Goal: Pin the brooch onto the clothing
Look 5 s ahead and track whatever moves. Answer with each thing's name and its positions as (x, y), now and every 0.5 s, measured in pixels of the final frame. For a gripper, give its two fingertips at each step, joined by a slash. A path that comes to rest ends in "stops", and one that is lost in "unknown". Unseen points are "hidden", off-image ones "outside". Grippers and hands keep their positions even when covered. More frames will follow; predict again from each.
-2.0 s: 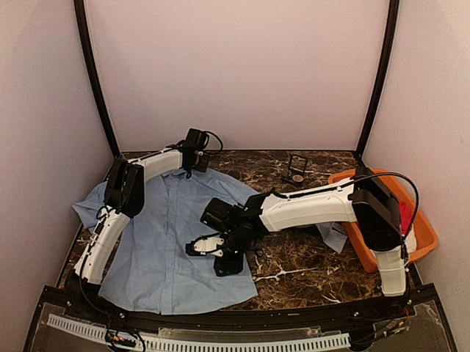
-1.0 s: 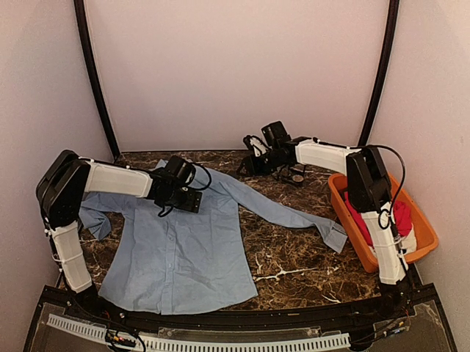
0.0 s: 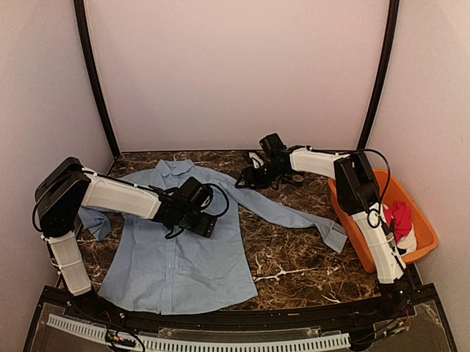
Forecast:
robot's left gripper: (191, 218)/(213, 226) (193, 219)/(215, 229) (193, 228)/(214, 238) (197, 233)/(215, 242) (186, 221)/(209, 233) (187, 194)/(215, 203) (203, 166)/(229, 171) (235, 154)/(253, 150) (252, 167)/(264, 158) (256, 174)/(268, 167) (244, 173)/(258, 167)
robot's right gripper: (237, 187)/(248, 188) (241, 190)/(249, 190) (248, 190)/(248, 190) (261, 180)/(262, 180) (263, 153)/(275, 152) (278, 172)/(291, 172) (285, 165)/(298, 169) (286, 167)/(298, 173) (294, 154)/(307, 158) (298, 151)/(309, 156) (290, 172)/(301, 176)

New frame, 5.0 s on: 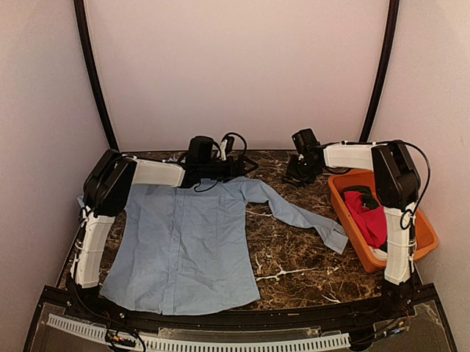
robot's left gripper: (243, 173)/(258, 167) (246, 167)/(262, 163) (243, 174)/(261, 172) (237, 178)/(256, 178) (233, 177)/(252, 179) (233, 179)/(252, 181) (232, 179)/(251, 181) (233, 181)/(252, 184) stops
robot's right gripper: (290, 173)/(301, 178) (303, 189)/(316, 192) (314, 183)/(326, 187) (299, 176)/(310, 182) (296, 173)/(306, 180) (295, 174)/(304, 181) (297, 177)/(302, 181) (299, 177)/(303, 180) (299, 173)/(303, 176) (297, 170)/(300, 171) (297, 170)/(297, 170)

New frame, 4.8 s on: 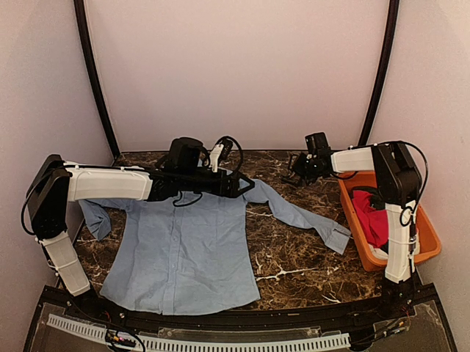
round brooch: (292, 175) (292, 174) (291, 151) (269, 165) (246, 194) (240, 207) (239, 210) stops
robot's left gripper: (234, 182)/(254, 185) (234, 182)/(254, 185) (235, 182)/(254, 185) (232, 179)/(244, 185) (223, 191)/(234, 198) (213, 204)/(222, 203) (225, 209)/(231, 202) (229, 200)/(230, 194) (231, 206)/(233, 201) stops
robot's right gripper: (297, 169)/(298, 170) (297, 170)/(297, 170) (300, 150)/(300, 151) (281, 161)/(281, 161) (247, 192)/(247, 191) (246, 211)/(246, 211) (240, 214)/(240, 214) (239, 216)/(239, 215) stops

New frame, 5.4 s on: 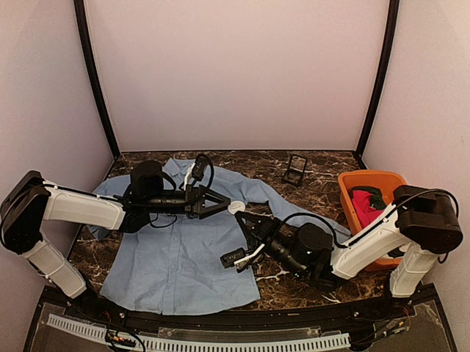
round brooch: (236, 208) (236, 204) (236, 202) (235, 201) (228, 202) (222, 216) (217, 225) stops
robot's left gripper: (228, 206)/(229, 202) (230, 206)/(230, 204) (230, 203)/(230, 203) (230, 206)/(230, 206) (222, 204)/(222, 205) (216, 215)/(216, 216) (210, 226)/(210, 226) (211, 227)/(211, 227) (211, 227)/(211, 227) (211, 229)/(211, 229) (212, 225)/(212, 225)
robot's right gripper: (237, 214)/(236, 214) (235, 211)/(235, 211) (235, 211)/(235, 211) (235, 219)/(235, 202) (269, 141)/(298, 108) (245, 204)/(248, 187) (233, 216)/(233, 212) (224, 218)/(224, 215) (217, 222)/(217, 220) (219, 226)/(217, 223) (222, 226)/(219, 223)

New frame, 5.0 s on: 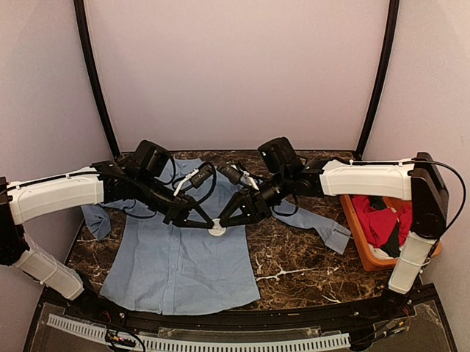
round brooch: (217, 227) (218, 227) (218, 227) (218, 226) (217, 223) (219, 210) (225, 183) (225, 176) (224, 179) (223, 181) (218, 191)
robot's left gripper: (212, 225)/(212, 225) (213, 225)/(213, 225) (213, 224)/(213, 225) (212, 222)/(212, 222) (212, 222)/(212, 222) (195, 199)/(198, 203) (197, 180)/(200, 183) (218, 187)/(219, 191) (221, 185)/(221, 187) (221, 187)/(221, 187) (216, 193)/(216, 193)
robot's right gripper: (221, 225)/(219, 222) (220, 223)/(218, 220) (220, 223)/(218, 220) (219, 224)/(218, 222) (219, 223)/(218, 222) (221, 216)/(221, 216) (226, 178)/(227, 178) (228, 173)/(228, 173) (227, 176)/(227, 176) (225, 180)/(226, 180) (234, 187)/(237, 180)

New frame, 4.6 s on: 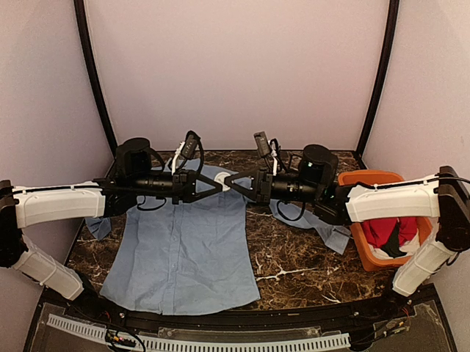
round brooch: (223, 181) (216, 195) (213, 210) (216, 221) (219, 211) (223, 202) (227, 192) (231, 184) (231, 182) (234, 185) (228, 196)
robot's left gripper: (221, 187)/(221, 188) (211, 197)/(211, 198) (207, 216)/(207, 216) (210, 224)/(210, 225) (212, 223)/(212, 224) (197, 204)/(201, 216) (206, 179)/(207, 181) (223, 187)/(221, 188) (224, 186)/(224, 186) (226, 186)/(226, 186) (220, 199)/(220, 199)
robot's right gripper: (225, 181)/(226, 181) (241, 189)/(242, 181) (236, 215)/(234, 211) (226, 224)/(226, 222) (222, 222)/(222, 222) (228, 221)/(228, 221) (230, 196)/(230, 196) (234, 189)/(234, 189) (233, 188)/(233, 188) (229, 196)/(230, 194) (231, 200)/(232, 198)

